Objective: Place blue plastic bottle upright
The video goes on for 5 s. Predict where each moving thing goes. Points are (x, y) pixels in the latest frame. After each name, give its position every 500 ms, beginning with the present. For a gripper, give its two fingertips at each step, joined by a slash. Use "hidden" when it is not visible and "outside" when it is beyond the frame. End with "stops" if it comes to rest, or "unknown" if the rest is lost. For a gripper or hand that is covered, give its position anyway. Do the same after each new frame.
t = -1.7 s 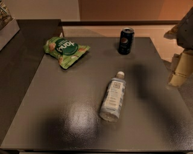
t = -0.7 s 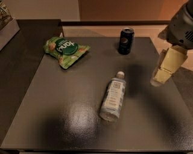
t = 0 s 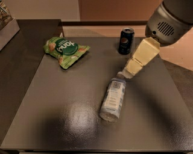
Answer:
robot gripper: (126, 75)/(148, 40) (119, 75)/(152, 50) (111, 74)/(155, 59) (106, 74)/(157, 66) (102, 74)/(154, 68) (98, 75)/(152, 70) (95, 80)/(149, 76) (95, 86)/(145, 83) (99, 89)/(138, 89) (103, 92)/(132, 95) (106, 92)/(128, 96)

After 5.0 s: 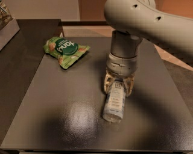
clear plastic bottle with blue and white label: (116, 98) (115, 90) (112, 82) (108, 74) (107, 72) (110, 65) (112, 58) (114, 50) (112, 46) (109, 44) (109, 47)
robot gripper: (106, 92)/(128, 96) (104, 85)/(126, 87) (101, 77)/(123, 78) (97, 69)/(118, 68) (96, 66)/(117, 66) (99, 62)/(118, 59) (101, 55)/(118, 51) (103, 48)/(117, 42) (102, 45)/(114, 38) (101, 45)/(110, 36) (101, 51)/(109, 40)

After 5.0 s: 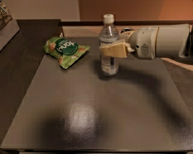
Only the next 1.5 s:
clear plastic bottle with blue and white label: (109, 47) (112, 53) (113, 56) (115, 58)
robot gripper: (101, 51)/(109, 40) (104, 57)/(111, 46) (106, 61)/(113, 49) (108, 62)/(114, 50)

